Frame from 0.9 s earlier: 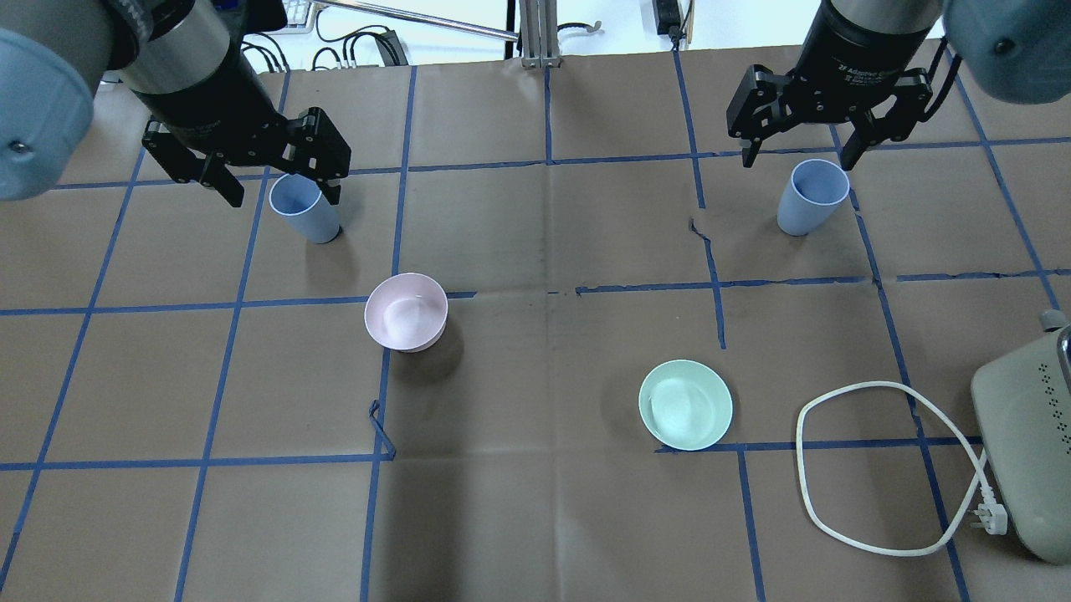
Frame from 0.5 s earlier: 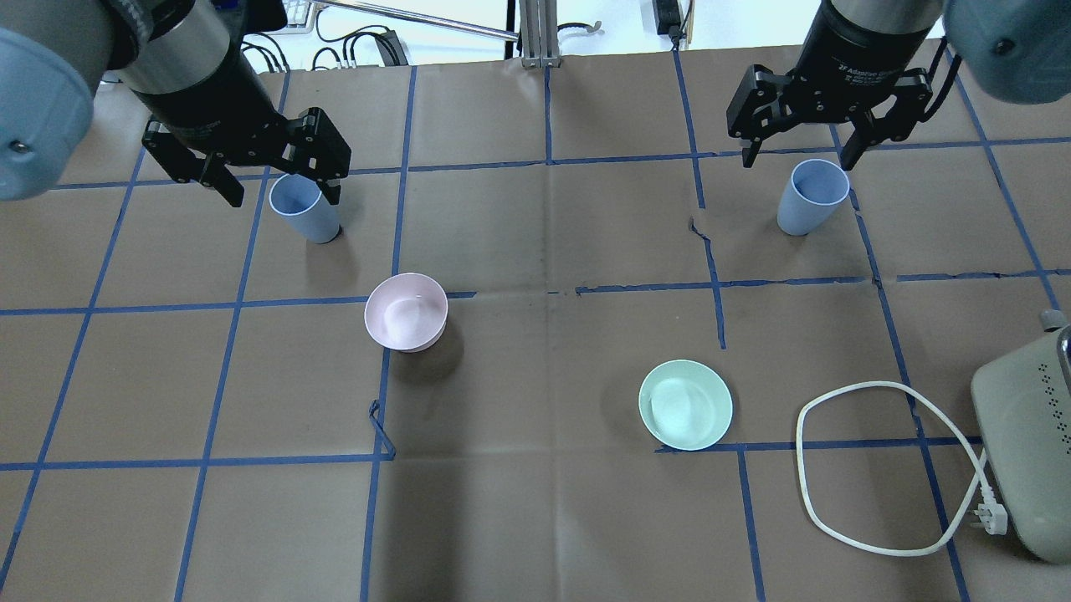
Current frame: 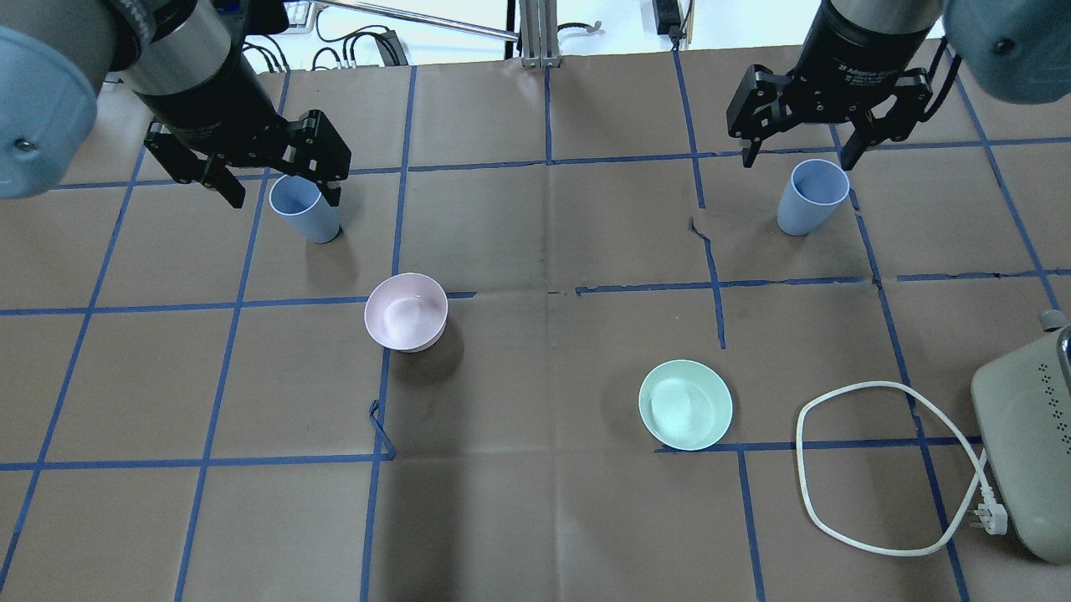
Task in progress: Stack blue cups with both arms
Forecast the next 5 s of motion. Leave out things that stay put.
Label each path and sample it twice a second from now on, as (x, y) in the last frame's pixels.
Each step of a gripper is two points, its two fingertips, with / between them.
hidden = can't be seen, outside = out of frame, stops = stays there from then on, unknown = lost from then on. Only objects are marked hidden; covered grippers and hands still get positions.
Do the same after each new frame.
blue cup: (305, 207) (305, 207) (305, 207) (305, 207) (305, 207) (309, 208) (316, 203) (354, 182) (449, 165) (505, 191) (540, 206)
blue cup: (812, 196) (812, 196) (812, 196) (812, 196) (812, 196) (812, 196) (812, 196) (811, 193) (813, 178) (836, 149) (849, 132)
robot's left gripper: (246, 202)/(334, 200) (258, 220)/(337, 234) (260, 177)/(329, 196) (280, 155)/(341, 169) (295, 182)/(350, 193) (314, 206)/(353, 213) (331, 206)/(339, 208) (371, 175)/(374, 175) (485, 152)/(488, 152) (545, 181)/(548, 181) (560, 207)/(563, 207)
robot's right gripper: (749, 161)/(838, 165) (749, 158)/(839, 162) (759, 144)/(846, 140) (841, 112)/(921, 113) (881, 107)/(954, 109) (843, 145)/(908, 146) (816, 186)/(876, 187) (814, 195)/(843, 195) (841, 173)/(844, 173) (874, 136)/(877, 136) (883, 133)/(887, 133)

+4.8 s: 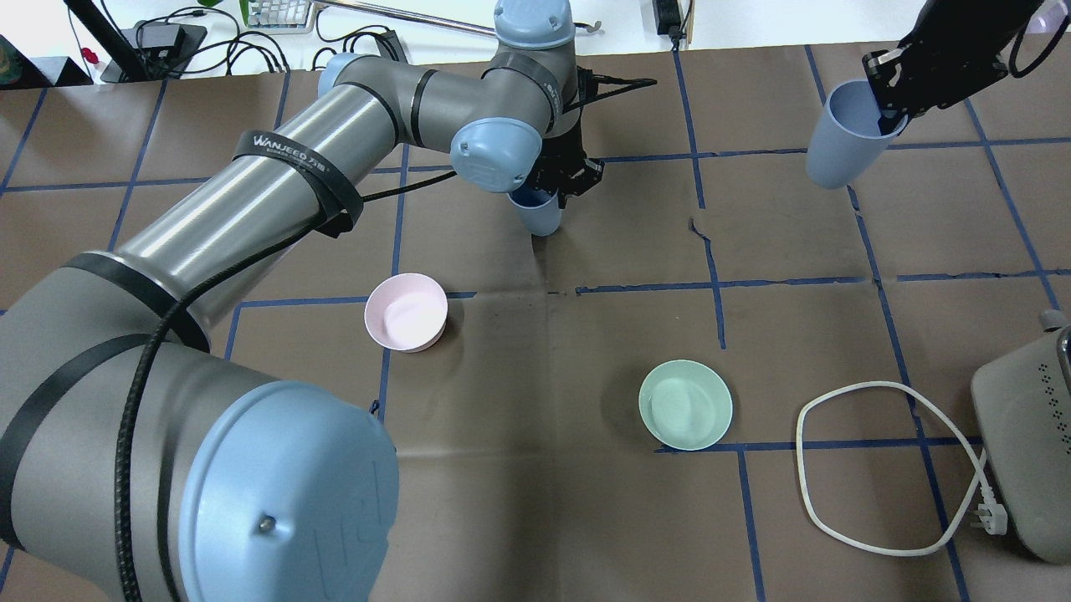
blue cup: (850, 132) (848, 132) (845, 132) (769, 114) (635, 99) (545, 125) (541, 159) (543, 177) (548, 184) stops
robot's left gripper: (555, 199)/(558, 199) (548, 203)/(574, 206) (486, 165)/(551, 168) (373, 146)/(449, 143) (302, 194)/(383, 192) (263, 201)/(347, 195) stops
robot's right gripper: (883, 131)/(887, 131) (882, 136)/(886, 136) (879, 131)/(883, 131) (806, 112)/(810, 112) (668, 96)/(671, 96) (577, 124)/(581, 125) (567, 161)/(570, 162) (568, 177)/(571, 177) (564, 157)/(596, 161) (604, 92)/(675, 101) (707, 136)/(791, 140)

